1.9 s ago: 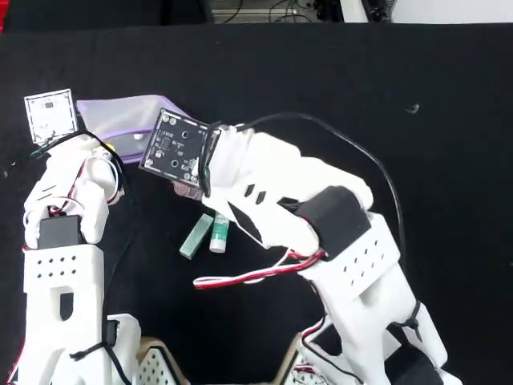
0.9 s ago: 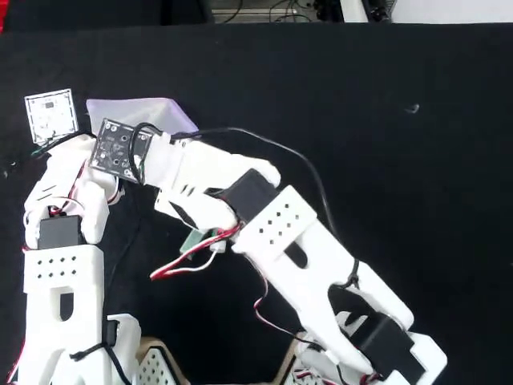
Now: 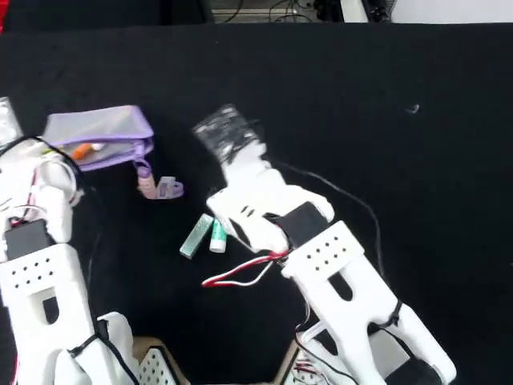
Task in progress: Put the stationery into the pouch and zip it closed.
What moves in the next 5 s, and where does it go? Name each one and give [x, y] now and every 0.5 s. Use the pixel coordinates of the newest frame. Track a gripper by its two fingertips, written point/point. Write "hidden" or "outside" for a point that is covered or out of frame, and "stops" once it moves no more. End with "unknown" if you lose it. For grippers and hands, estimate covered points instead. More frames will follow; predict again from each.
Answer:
purple mesh zipper pouch: [98, 139] [57, 143] [59, 142] [62, 141] [89, 138] [151, 139] [169, 142] [165, 142] [111, 139] [78, 137] [77, 137]
green and white glue stick: [221, 223] [221, 223] [221, 223] [223, 223] [234, 223] [250, 234] stops
left gripper: [51, 149]/[56, 157] [16, 154]/[21, 163] [18, 153]/[22, 161] [21, 152]/[26, 160] [47, 145]/[52, 154] [102, 141]/[107, 149] [119, 144]/[123, 152] [114, 144]/[119, 152] [64, 145]/[69, 153] [33, 146]/[38, 154] [32, 146]/[37, 154]
right gripper: [216, 190]/[242, 172] [217, 195]/[250, 186] [213, 200]/[242, 196] [214, 195]/[235, 192] [233, 175]/[245, 172] [270, 123]/[282, 120] [285, 99]/[296, 94] [274, 124]/[294, 118] [262, 172]/[291, 175] [253, 204]/[284, 217] [252, 214]/[278, 227]

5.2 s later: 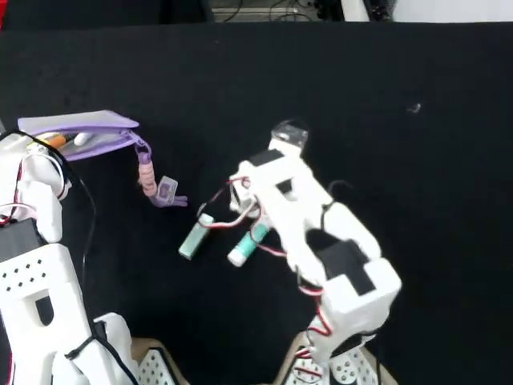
purple mesh zipper pouch: [77, 136] [90, 136] [122, 134] [150, 134] stops
green and white glue stick: [252, 238] [246, 227] [247, 152] [265, 135] [280, 148] [206, 151] [183, 140] [176, 135] [176, 130] [177, 124] [167, 158]
left gripper: [32, 145]/[37, 153] [45, 144]/[50, 152] [78, 142]/[83, 150] [104, 144]/[109, 152] [107, 144]/[111, 152] [107, 144]/[111, 152] [107, 144]/[111, 152] [107, 144]/[111, 152] [110, 145]/[115, 153] stops
right gripper: [252, 215]/[276, 226] [242, 201]/[261, 205] [240, 125]/[260, 127] [259, 100]/[281, 98] [269, 114]/[300, 110] [191, 128]/[219, 113] [170, 120]/[193, 105] [165, 117]/[188, 103] [162, 114]/[184, 100] [158, 111]/[179, 96] [152, 169]/[159, 142]

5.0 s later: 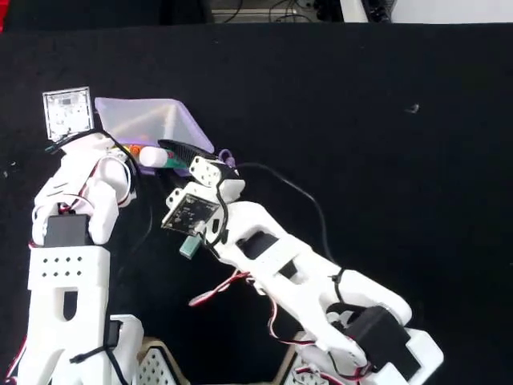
purple mesh zipper pouch: [153, 136] [151, 136] [154, 135] [155, 135] [146, 131] [150, 132] [155, 135] [126, 139] [73, 143] [52, 144] [53, 144]
green and white glue stick: [167, 158] [175, 160] [191, 172] [187, 172] hidden hidden [243, 238] [243, 238] [243, 238] [240, 238] [235, 238]
left gripper: [111, 147]/[116, 155] [111, 147]/[116, 155] [109, 146]/[114, 154] [108, 146]/[113, 154] [108, 146]/[113, 154] [105, 145]/[110, 153] [106, 146]/[111, 154] [77, 149]/[82, 157] [27, 155]/[32, 163] [8, 157]/[13, 165] [10, 156]/[15, 164]
right gripper: [152, 169]/[159, 142] [166, 177]/[182, 120] [175, 161]/[192, 128] [170, 166]/[188, 132] [163, 132]/[188, 92] [151, 128]/[178, 88] [159, 121]/[186, 89] [180, 150]/[205, 123] [209, 203]/[232, 180] [218, 227]/[238, 206] [214, 232]/[230, 213]

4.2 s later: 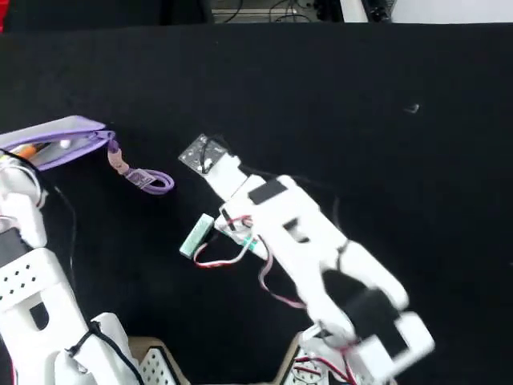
purple mesh zipper pouch: [52, 144] [52, 144] [53, 143] [53, 143] [114, 133] [166, 126] [176, 125] [178, 123] [176, 123] [175, 123] [160, 122]
green and white glue stick: [243, 238] [238, 238] [233, 238] [228, 237] hidden hidden [234, 133] [200, 122] [187, 115] [181, 122] [161, 127]
left gripper: [7, 157]/[12, 165] [9, 157]/[14, 165] [11, 156]/[16, 164] [13, 156]/[18, 164] [69, 140]/[73, 148] [118, 126]/[121, 134] [131, 122]/[133, 130] [133, 122]/[135, 130] [132, 122]/[134, 130] [129, 121]/[131, 129] [112, 122]/[115, 130]
right gripper: [220, 224]/[243, 202] [216, 229]/[235, 209] [212, 233]/[227, 215] [208, 238]/[219, 222] [225, 187]/[242, 173] [236, 141]/[259, 126] [213, 123]/[236, 104] [182, 116]/[203, 97] [173, 105]/[200, 84] [176, 102]/[218, 74] [185, 107]/[238, 75]

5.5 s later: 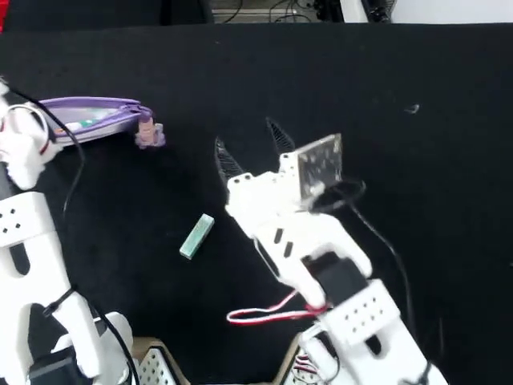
purple mesh zipper pouch: [88, 120] [51, 127] [22, 131] [22, 132] [22, 132] [22, 132] [22, 132] [22, 132] [38, 128] [78, 118] [126, 119]
green and white glue stick: [87, 125] [50, 130] [14, 136] [14, 136] [14, 137] [14, 137] [14, 137] [14, 137] [32, 133] [75, 122] [121, 125]
pale green rectangular eraser: [196, 236] hidden [196, 236] [196, 236] [196, 236] [193, 240] [192, 241] [191, 243] [196, 229] [210, 191] [237, 138]
left gripper: [41, 124]/[44, 132] [5, 133]/[8, 141] outside outside outside outside outside outside outside [41, 122]/[45, 130] [76, 119]/[80, 127]
right gripper: [217, 138]/[268, 118] [183, 215]/[224, 200] [180, 225]/[218, 219] [182, 227]/[217, 225] [185, 222]/[214, 223] [188, 219]/[207, 222] [180, 221]/[207, 217] [177, 234]/[203, 228] [187, 213]/[205, 212] [199, 170]/[219, 168] [220, 125]/[244, 113]

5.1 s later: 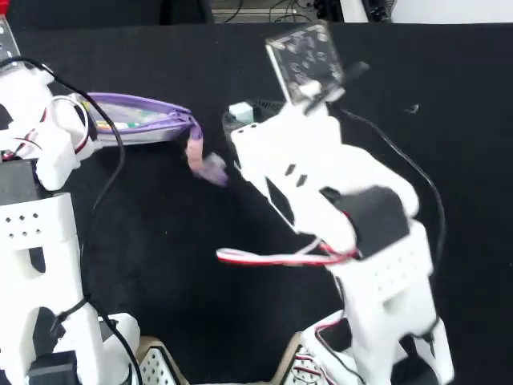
green and white glue stick: [130, 126] [134, 129] [140, 130] [140, 130] [140, 130] hidden hidden hidden hidden hidden hidden
pale green rectangular eraser: [243, 127] [192, 120] [166, 116] [157, 105] [155, 100] [149, 109] [141, 122] stops
left gripper: [85, 119]/[88, 127] [92, 129]/[95, 137] [101, 130]/[104, 138] [101, 130]/[104, 138] [101, 130]/[104, 138] [98, 131]/[101, 139] [95, 132]/[98, 140] stops
right gripper: [224, 115]/[249, 101] [176, 113]/[197, 95] [156, 109]/[174, 91] [145, 98]/[163, 82] [142, 91]/[158, 78] [151, 91]/[172, 74] [170, 99]/[199, 78] [200, 119]/[231, 105] [194, 131]/[221, 118] [186, 125]/[211, 109] [183, 127]/[203, 116]

